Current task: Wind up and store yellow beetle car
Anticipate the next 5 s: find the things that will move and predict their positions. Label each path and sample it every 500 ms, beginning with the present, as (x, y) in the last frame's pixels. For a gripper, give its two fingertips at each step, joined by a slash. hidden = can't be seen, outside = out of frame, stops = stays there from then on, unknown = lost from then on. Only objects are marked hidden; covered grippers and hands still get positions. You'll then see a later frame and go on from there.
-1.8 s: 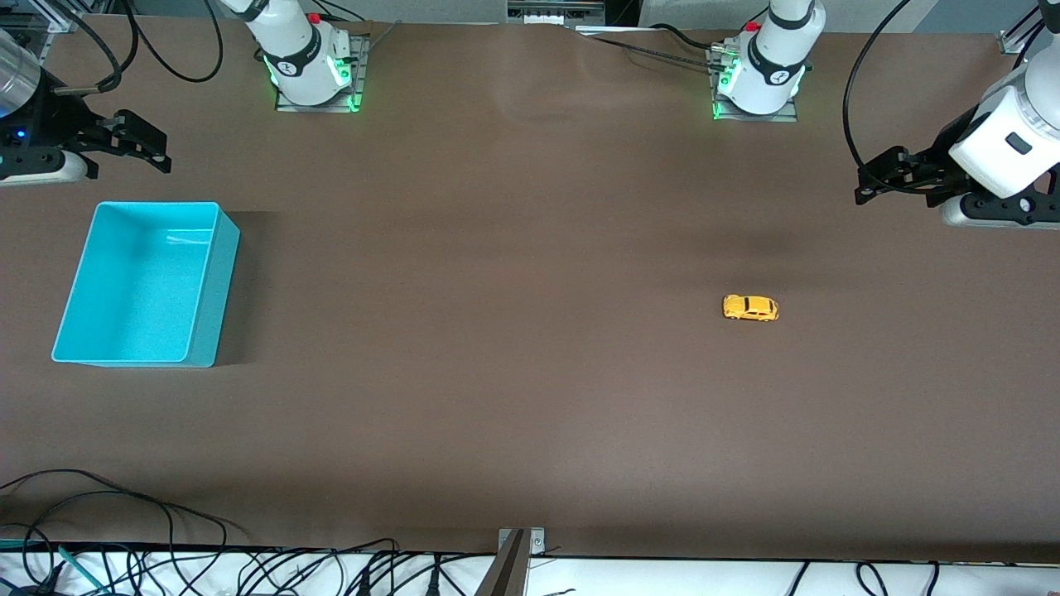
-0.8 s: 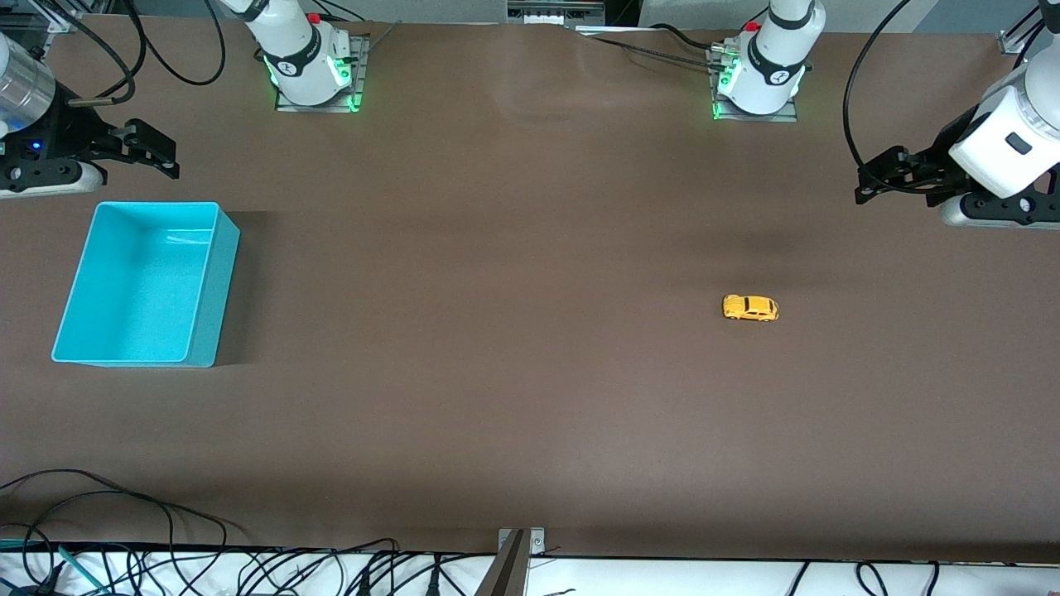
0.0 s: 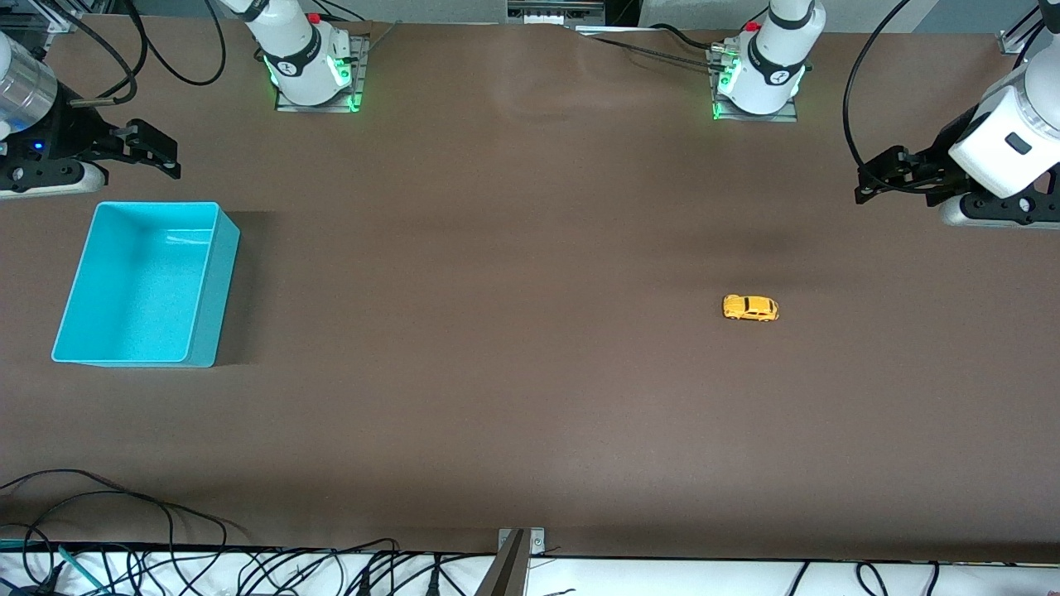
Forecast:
robot's left gripper: (860, 196)/(926, 198) (860, 196)/(926, 198) (860, 196)/(926, 198) (860, 196)/(926, 198) (859, 195)/(924, 198) (858, 193)/(923, 197) (855, 193)/(918, 212) (829, 236)/(877, 276) (793, 256)/(822, 300) (768, 277)/(780, 320) (757, 285)/(763, 326)

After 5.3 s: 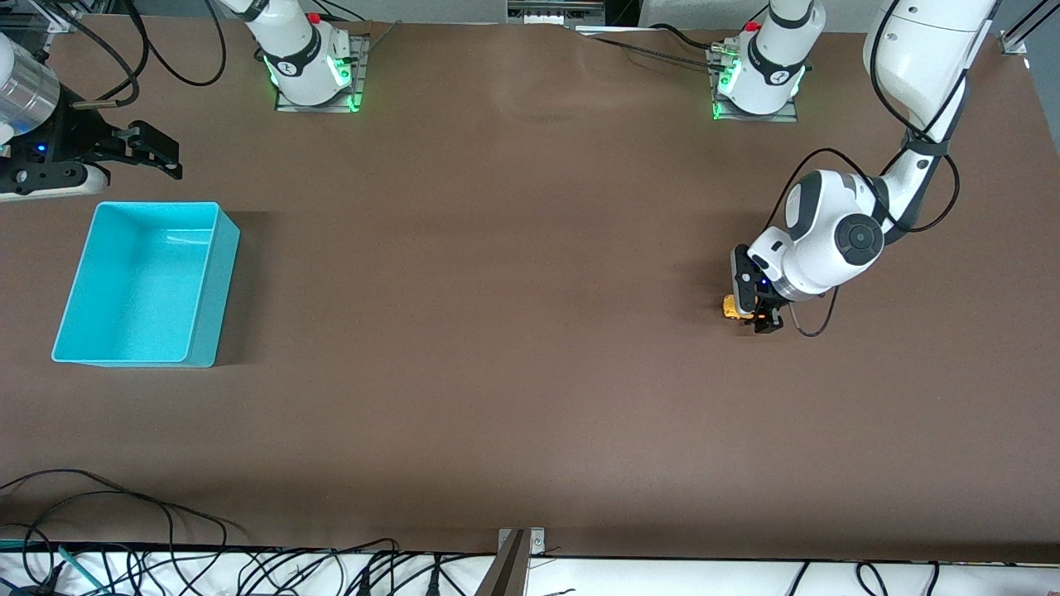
yellow beetle toy car: (750, 308) (750, 307) (749, 307) (749, 306) (768, 307) (787, 308) (792, 309) (796, 309) (789, 309) (571, 288) (336, 263)
robot's left gripper: (748, 285)/(752, 323) (748, 287)/(752, 322) (754, 289)/(756, 319) (753, 295)/(754, 315) (755, 295)/(755, 315) (797, 299)/(798, 319) (852, 304)/(854, 323) (868, 305)/(870, 325) (861, 302)/(860, 344) (873, 285)/(881, 332) (880, 271)/(901, 318)

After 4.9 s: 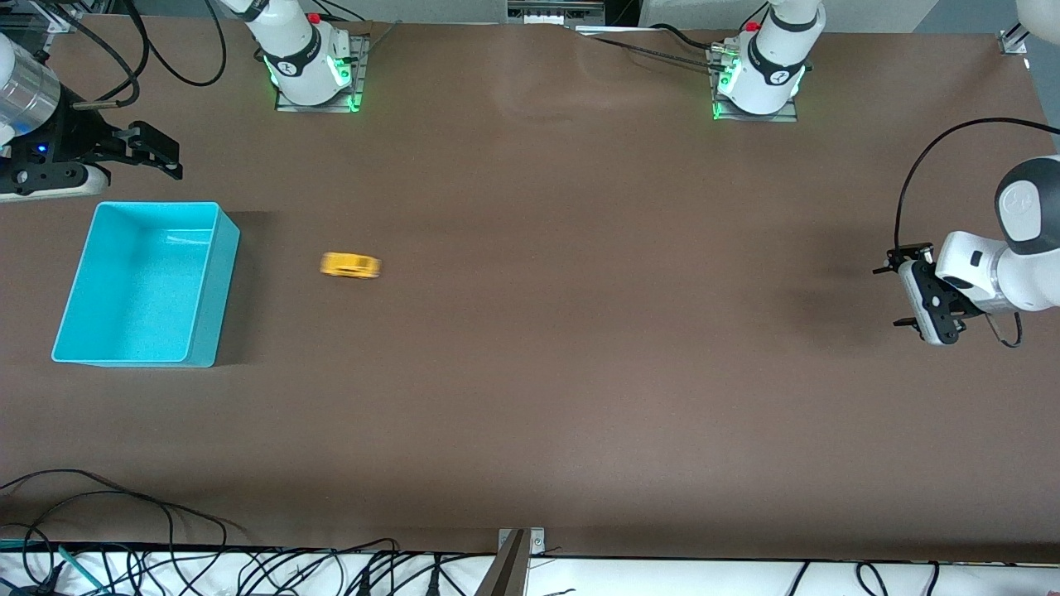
yellow beetle toy car: (349, 265) (277, 253) stops
robot's left gripper: (880, 273)/(899, 320) (882, 262)/(909, 307) (862, 249)/(902, 286) (838, 220)/(891, 246) (882, 195)/(946, 214) (871, 185)/(938, 198) stops
robot's right gripper: (110, 179)/(176, 173) (110, 179)/(176, 173) (116, 180)/(182, 173) (130, 183)/(195, 174) (185, 189)/(242, 168) (200, 211)/(240, 173) (228, 232)/(251, 188) (236, 253)/(250, 210) (254, 265)/(265, 225) (266, 267)/(275, 229) (271, 264)/(277, 235)

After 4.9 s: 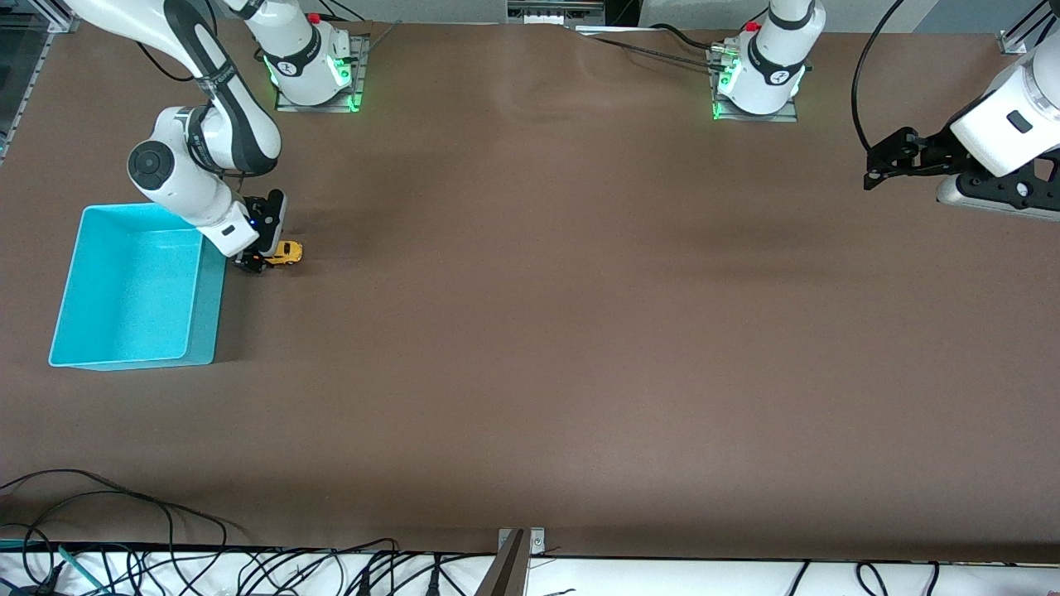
yellow beetle toy car: (277, 253) (278, 253) (268, 246) (224, 237) (150, 234) (130, 250) (137, 259) (141, 260) stops
robot's right gripper: (269, 265)/(277, 233) (274, 261)/(278, 243) (263, 256)/(264, 237) (223, 251)/(220, 230) (144, 245)/(136, 225) (130, 259)/(119, 244) (139, 266)/(128, 252) (149, 266)/(138, 251) (150, 267)/(130, 236) (132, 271)/(115, 234) (136, 273)/(136, 226)

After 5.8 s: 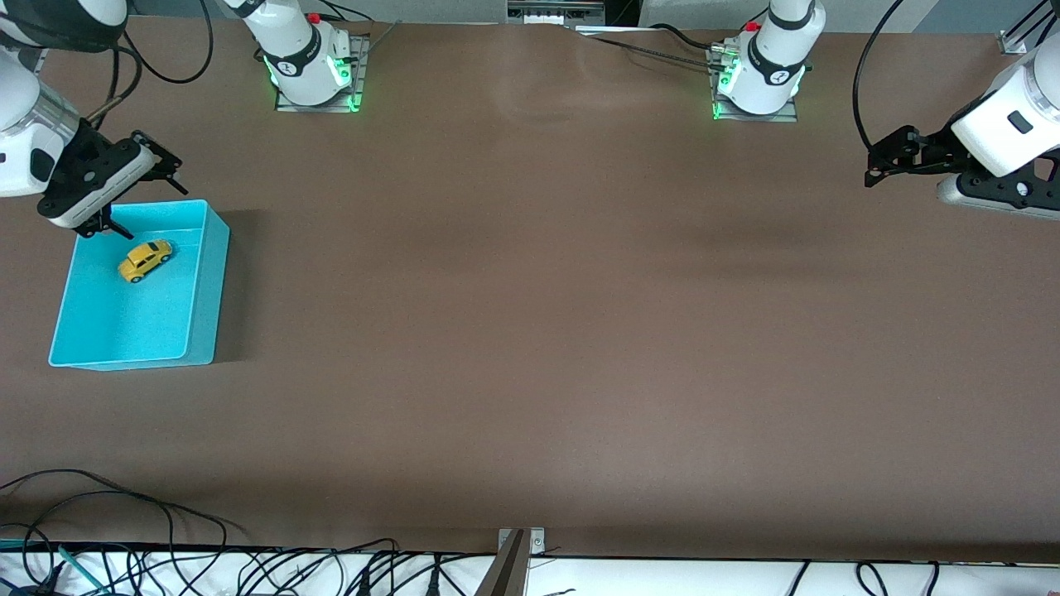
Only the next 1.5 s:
robot's right gripper: (130, 234)/(179, 193) (146, 200)/(207, 176) (148, 202)/(212, 189) (144, 201)/(210, 190)

